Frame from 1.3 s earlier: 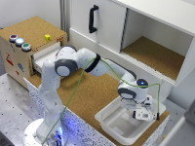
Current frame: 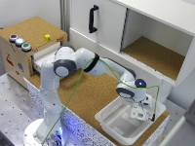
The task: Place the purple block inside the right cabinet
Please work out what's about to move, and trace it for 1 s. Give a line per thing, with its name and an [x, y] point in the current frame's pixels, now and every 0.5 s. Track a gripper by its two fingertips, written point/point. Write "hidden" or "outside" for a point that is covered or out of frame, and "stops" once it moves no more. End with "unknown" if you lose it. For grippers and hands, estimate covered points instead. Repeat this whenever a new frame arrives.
gripper: [139, 109]/[135, 108] [137, 85]/[133, 83] [134, 66]/[130, 65]

